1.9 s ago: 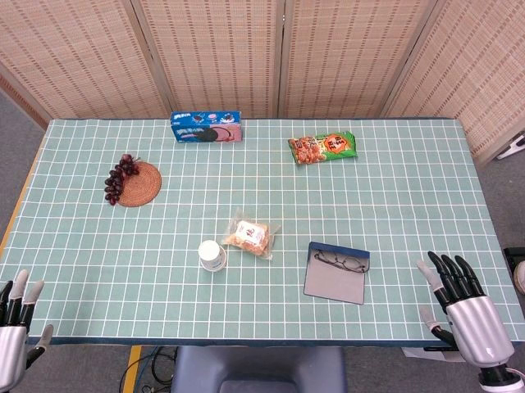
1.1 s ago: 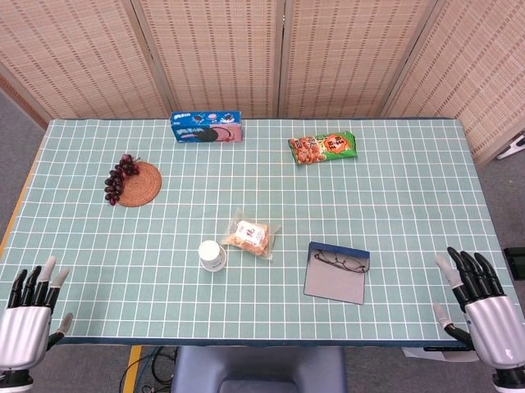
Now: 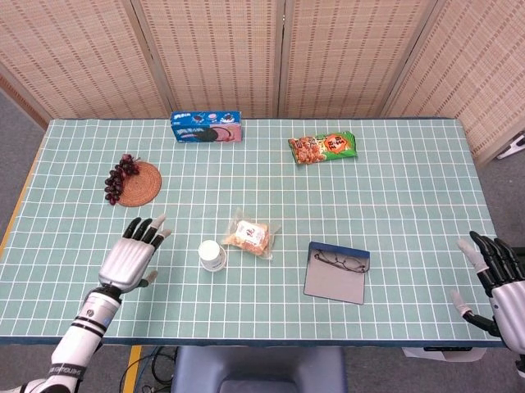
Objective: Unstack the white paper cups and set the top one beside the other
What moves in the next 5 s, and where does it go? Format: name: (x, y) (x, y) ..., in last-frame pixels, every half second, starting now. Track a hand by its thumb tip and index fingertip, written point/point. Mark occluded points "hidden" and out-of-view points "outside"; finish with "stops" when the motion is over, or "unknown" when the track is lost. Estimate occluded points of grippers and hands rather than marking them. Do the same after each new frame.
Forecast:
left robot hand: (156, 273)/(170, 231) (180, 263)/(195, 226) (196, 265)/(213, 230) (203, 263)/(218, 232) (203, 264)/(218, 234) (203, 265)/(217, 234) (204, 264)/(219, 235) (206, 263)/(219, 238) stops
right robot hand: (454, 291)/(459, 242) (456, 286)/(463, 234) (458, 282)/(467, 232) (460, 282)/(470, 231) stops

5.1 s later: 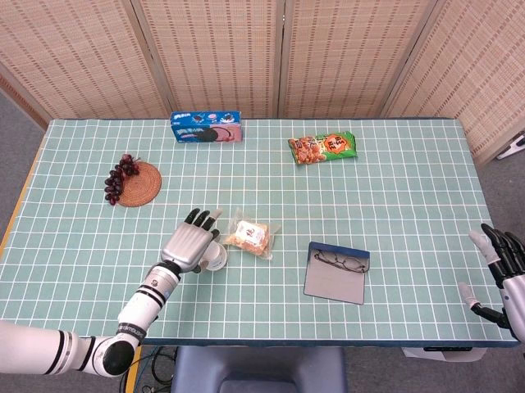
white paper cup: (212, 255) (212, 254) (211, 252) (208, 248) (203, 245) (184, 243) (175, 245) (177, 250) (174, 253) stops
left robot hand: (208, 261)/(219, 237) (208, 260)/(219, 237) (208, 260)/(219, 236) (205, 258)/(216, 232) (200, 256)/(212, 229) (181, 254)/(189, 226) (170, 255)/(177, 227) (171, 259)/(178, 232) (169, 261)/(175, 234) stops
right robot hand: (461, 284)/(471, 233) (462, 286)/(472, 234) (462, 286)/(471, 235) (461, 285)/(470, 234) (460, 285)/(469, 234) (457, 285)/(464, 234) (455, 287)/(461, 236) (456, 288)/(462, 236) (455, 289)/(462, 238) (456, 291)/(463, 240) (458, 291)/(466, 240)

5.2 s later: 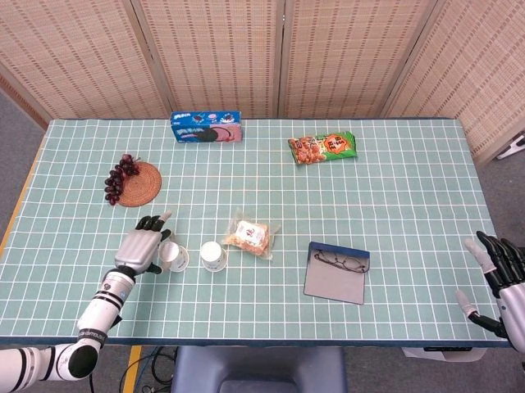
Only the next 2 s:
left robot hand: (168, 263)/(173, 237) (174, 264)/(182, 228) (153, 272)/(160, 227) (91, 298)/(85, 249) (43, 322)/(24, 274)
right robot hand: (459, 291)/(467, 240) (459, 290)/(468, 239) (454, 292)/(460, 242) (440, 299)/(441, 250) (430, 302)/(429, 254)

